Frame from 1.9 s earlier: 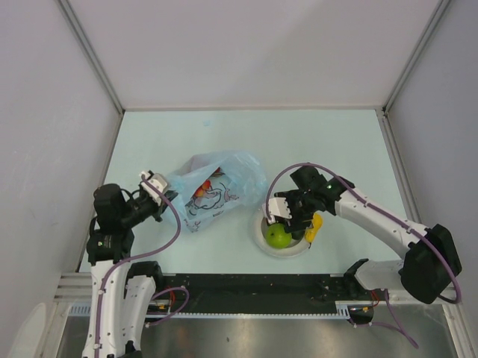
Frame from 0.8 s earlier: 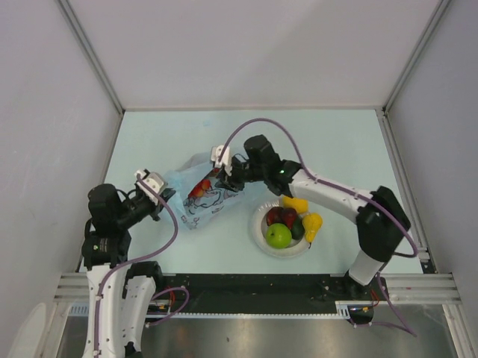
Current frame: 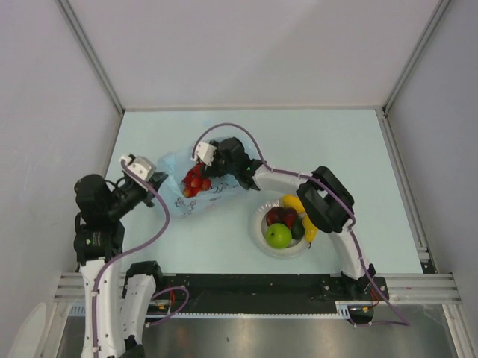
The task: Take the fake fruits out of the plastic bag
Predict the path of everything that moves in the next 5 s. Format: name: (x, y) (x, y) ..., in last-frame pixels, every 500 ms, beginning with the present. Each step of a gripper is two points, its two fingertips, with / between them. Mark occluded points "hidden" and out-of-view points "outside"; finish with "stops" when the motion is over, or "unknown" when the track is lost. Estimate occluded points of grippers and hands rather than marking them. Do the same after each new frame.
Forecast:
light blue plastic bag: (205, 177) (202, 147) (206, 156) (204, 167) (204, 165) (204, 165) (204, 154) (208, 153) (211, 156) (206, 151) (203, 156)
bunch of small red fruits: (196, 181) (209, 163) (208, 162) (205, 172) (204, 171) (202, 172) (195, 163) (194, 151) (196, 127) (227, 117) (279, 166)
robot's left gripper: (167, 173)/(167, 173) (154, 108)/(154, 108) (176, 191)/(176, 191) (176, 195)/(176, 195) (174, 187)/(174, 187) (174, 186)/(174, 186) (171, 173)/(171, 173) (157, 161)/(157, 161) (165, 160)/(165, 160) (146, 139)/(146, 139) (159, 153)/(164, 155)
robot's right gripper: (211, 166)/(217, 151) (226, 85)/(241, 71) (222, 157)/(228, 144) (217, 165)/(218, 156) (214, 165)/(215, 154) (218, 157)/(218, 157) (205, 146)/(205, 146) (216, 154)/(216, 154) (204, 123)/(204, 123) (258, 93)/(258, 93) (300, 163)/(300, 163)

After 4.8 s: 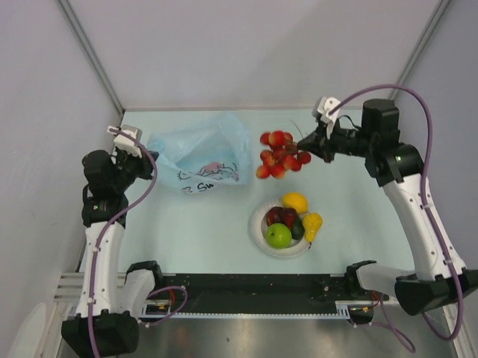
light blue plastic bag: (202, 154) (205, 159) (207, 163) (207, 164) (206, 165) (206, 165) (205, 166) (204, 166) (204, 165) (203, 163) (202, 160)
bunch of small red fruits: (282, 154) (274, 185) (268, 211) (271, 212) (274, 214) (275, 217) (276, 221) (266, 225) (252, 226) (238, 220) (232, 219)
robot's left gripper: (157, 152)/(157, 153) (159, 153)/(167, 154) (159, 158)/(169, 160) (160, 164)/(171, 167) (160, 163)/(171, 166) (160, 165)/(171, 168) (160, 166)/(172, 170) (160, 167)/(172, 171) (160, 168)/(172, 171) (158, 167)/(171, 170) (153, 155)/(167, 155)
robot's right gripper: (298, 144)/(298, 144) (284, 199)/(284, 199) (276, 202)/(276, 202) (279, 200)/(279, 200) (281, 203)/(281, 203) (276, 209)/(278, 203) (272, 214)/(277, 200) (266, 218)/(272, 197) (266, 213)/(267, 206) (250, 208)/(252, 197) (195, 228)/(194, 219)

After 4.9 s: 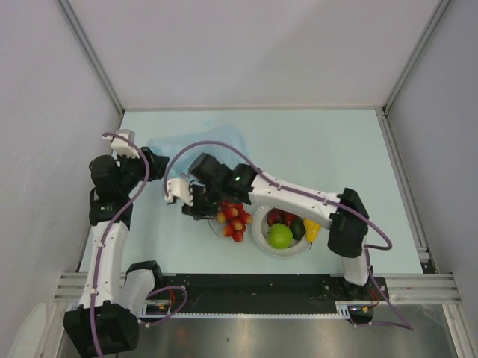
bunch of small red fruits: (232, 219) (232, 219) (232, 217) (215, 210) (240, 181) (249, 257) (244, 293) (237, 301) stops
robot's left gripper: (154, 157)/(167, 157) (151, 154)/(165, 154) (153, 157)/(167, 157) (156, 157)/(169, 157) (158, 154)/(170, 154) (160, 155)/(172, 154) (158, 156)/(177, 158) (165, 177)/(182, 197) (166, 176)/(184, 188) (149, 162)/(172, 170) (147, 163)/(171, 171)
robot's right gripper: (196, 218)/(195, 211) (203, 226)/(201, 215) (211, 220)/(210, 214) (198, 205)/(198, 205) (224, 164)/(224, 164) (283, 184)/(283, 184) (287, 212)/(289, 201) (272, 223)/(274, 206) (234, 257)/(229, 240) (196, 293)/(190, 276) (214, 301)/(210, 289)

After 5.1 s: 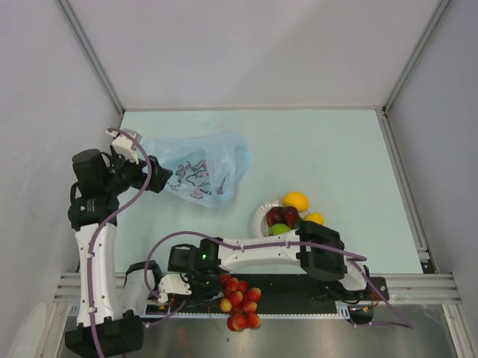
bunch of small red fruits: (236, 301) (242, 291) (237, 243) (266, 202) (305, 229) (300, 230) (298, 230) (300, 229) (307, 242) (317, 266) (316, 267)
yellow pear: (313, 226) (313, 226) (313, 226) (313, 226) hidden (314, 225) (314, 225) (316, 225) (327, 233) (345, 251) (343, 259)
robot's left gripper: (147, 163)/(171, 171) (142, 157)/(167, 161) (144, 154)/(168, 159) (155, 144)/(176, 156) (168, 145)/(186, 158) (167, 146)/(185, 159) (168, 149)/(186, 162) (173, 156)/(190, 169) (173, 156)/(190, 169) (173, 157)/(190, 170) (175, 154)/(192, 166)
robot's right gripper: (214, 302)/(210, 291) (219, 305)/(219, 304) (210, 241)/(210, 241) (241, 191)/(241, 191) (283, 214)/(283, 214) (279, 215)/(279, 215) (273, 215)/(274, 213) (272, 220)/(276, 212) (270, 225)/(278, 209) (277, 213)/(286, 196) (343, 215)/(354, 200)

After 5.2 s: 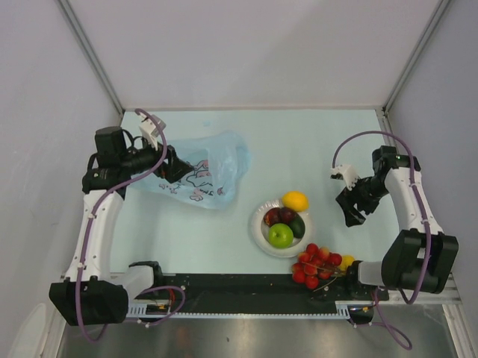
bunch of small red fruits: (316, 267) (316, 267) (316, 266) (315, 266) (315, 266) (311, 266) (302, 247) (283, 229) (257, 220) (259, 219) (261, 218)
robot's left gripper: (177, 154)/(193, 166) (224, 145)/(233, 171) (315, 229)/(309, 256) (347, 246)/(346, 265) (348, 256)/(348, 264) (344, 264)/(344, 264) (331, 221)/(331, 221) (283, 189)/(283, 189) (279, 202)/(279, 202) (290, 200)/(290, 200) (293, 202)/(292, 209)
robot's right gripper: (347, 225)/(357, 210) (347, 228)/(357, 217) (367, 181)/(386, 181) (383, 172)/(403, 177) (390, 169)/(405, 177) (391, 168)/(406, 176) (394, 164)/(408, 173) (357, 156)/(375, 156) (361, 158)/(381, 157) stops

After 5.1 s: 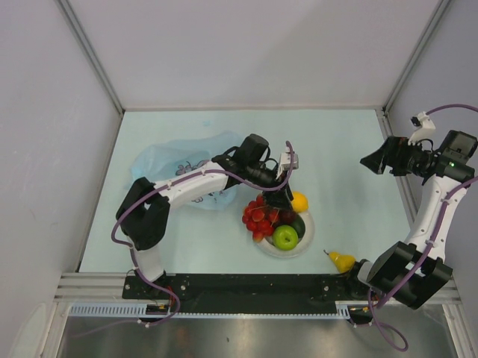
light blue plastic bag: (193, 169) (193, 169) (191, 169) (187, 166) (169, 160) (157, 157) stops
bunch of small red fruits: (261, 218) (257, 210) (249, 206) (243, 204) (243, 204) (243, 204) (241, 204) (237, 204) (245, 213) (255, 222) (257, 225)
robot's left gripper: (294, 200)/(293, 209) (298, 189)/(299, 208) (294, 169)/(303, 188) (242, 170)/(257, 177) (235, 160)/(248, 165) (233, 173)/(246, 173) (245, 182)/(245, 182) (250, 175)/(250, 175) (268, 201)/(268, 201) (279, 217)/(279, 217) (289, 218)/(289, 218)
robot's right gripper: (362, 160)/(382, 160) (346, 171)/(366, 162) (346, 172)/(364, 164) (345, 171)/(363, 164) (344, 173)/(362, 168) (347, 175)/(365, 170) (351, 175)/(370, 172) (348, 175)/(367, 172) stops

